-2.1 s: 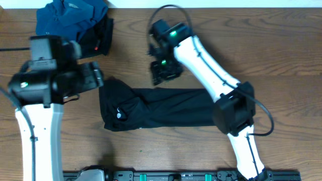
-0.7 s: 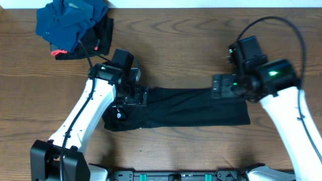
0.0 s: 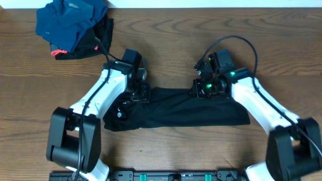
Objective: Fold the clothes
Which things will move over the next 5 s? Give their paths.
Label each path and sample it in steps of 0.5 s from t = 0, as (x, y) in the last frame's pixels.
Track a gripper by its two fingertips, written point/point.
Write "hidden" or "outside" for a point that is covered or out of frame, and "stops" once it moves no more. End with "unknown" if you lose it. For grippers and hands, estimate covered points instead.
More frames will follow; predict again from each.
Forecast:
black pants with white logo: (171, 107) (171, 107) (167, 108) (161, 108) stops
robot's left gripper: (137, 101)/(150, 101) (135, 104)/(148, 104) (126, 108)/(139, 107) (119, 108)/(131, 105) stops
robot's right gripper: (189, 94)/(189, 94) (200, 103)/(200, 103) (225, 100)/(225, 100) (246, 104)/(246, 104) (232, 82)/(232, 82) (220, 79)/(229, 81) (221, 83)/(226, 84) (220, 84)/(220, 84) (223, 90)/(223, 90) (242, 104)/(242, 104) (245, 106)/(253, 108)

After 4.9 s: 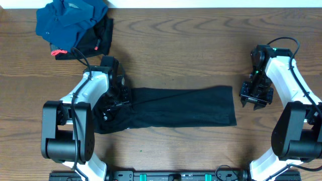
robot's left gripper: (118, 108)/(131, 105) (116, 101)/(129, 99) (127, 95)/(138, 95) (151, 104)/(157, 104) (150, 113)/(156, 113) (143, 118)/(150, 118) (136, 118)/(143, 118) (129, 100)/(146, 102) (127, 99)/(147, 101) stops
robot's right gripper: (245, 106)/(254, 109) (225, 94)/(240, 98) (204, 93)/(206, 93) (190, 101)/(190, 101) (197, 107)/(197, 107) (215, 108)/(215, 108) (227, 107)/(228, 107) (226, 93)/(248, 100) (237, 96)/(260, 103) (229, 98)/(251, 103) (224, 101)/(243, 105)

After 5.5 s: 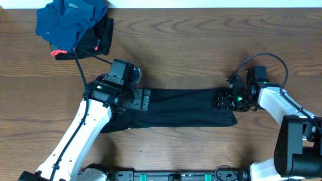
black pants with white logo: (160, 108) (159, 108) (183, 107) (192, 106) (186, 106) (183, 105) stops
robot's right gripper: (213, 106)/(225, 107) (217, 109)/(218, 110) (248, 110)/(248, 110) (258, 100)/(259, 100) (221, 96)/(222, 96) (197, 96)/(209, 95) (208, 93)/(216, 94) (201, 110)/(204, 111) (204, 123)/(205, 123) (211, 103)/(214, 103) (218, 101)/(220, 101)

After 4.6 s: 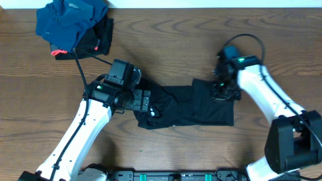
robot's left gripper: (125, 99)/(149, 102) (126, 99)/(149, 102) (126, 99)/(149, 102) (122, 95)/(146, 95) (127, 91)/(148, 89) (136, 100)/(155, 98) (126, 102)/(147, 100) (126, 102)/(147, 100) (128, 101)/(149, 99) (138, 101)/(156, 99) (143, 104)/(150, 103)
robot's right gripper: (216, 100)/(218, 100) (217, 104)/(219, 105) (210, 114)/(213, 116) (211, 102)/(219, 107) (215, 88)/(230, 94) (215, 90)/(231, 96) (215, 90)/(231, 97) (215, 91)/(231, 98) (215, 92)/(231, 98) stops

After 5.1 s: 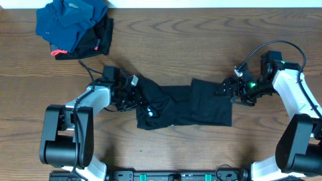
black pants with white logo: (181, 105) (172, 105) (159, 105) (161, 104) (174, 103) (186, 104) (197, 105) (195, 107) (193, 107) stops
robot's left gripper: (142, 105)/(146, 103) (137, 107)/(137, 107) (117, 108)/(118, 108) (130, 96)/(131, 96) (163, 95)/(163, 95) (182, 95)/(183, 95) (196, 102)/(208, 107) (187, 99)/(211, 108) (120, 78)/(148, 77) (130, 94)/(156, 96) (134, 101)/(159, 103)
robot's right gripper: (215, 93)/(231, 100) (216, 94)/(232, 100) (216, 94)/(233, 100) (217, 95)/(235, 100) (219, 92)/(237, 98) (219, 91)/(238, 98) (219, 90)/(238, 97) (220, 89)/(238, 96) (210, 96)/(230, 100) (208, 90)/(228, 88) (198, 100)/(219, 97)

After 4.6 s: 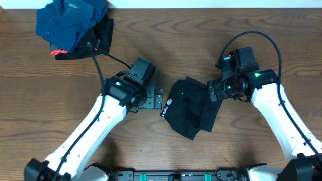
robot's left gripper: (132, 98)/(158, 100) (134, 101)/(159, 103) (145, 102)/(169, 105) (146, 101)/(170, 105) (147, 101)/(170, 105) (146, 103)/(170, 106) (146, 102)/(170, 106) (146, 102)/(170, 106) (138, 98)/(162, 100) (134, 97)/(158, 98) (134, 98)/(158, 99)
robot's right gripper: (208, 91)/(228, 87) (198, 101)/(219, 99) (196, 97)/(219, 99) (196, 95)/(219, 98) (195, 95)/(217, 99) (199, 90)/(221, 91) (203, 103)/(224, 91) (200, 112)/(219, 96) (200, 109)/(219, 94) (205, 108)/(224, 93) (215, 95)/(236, 83)

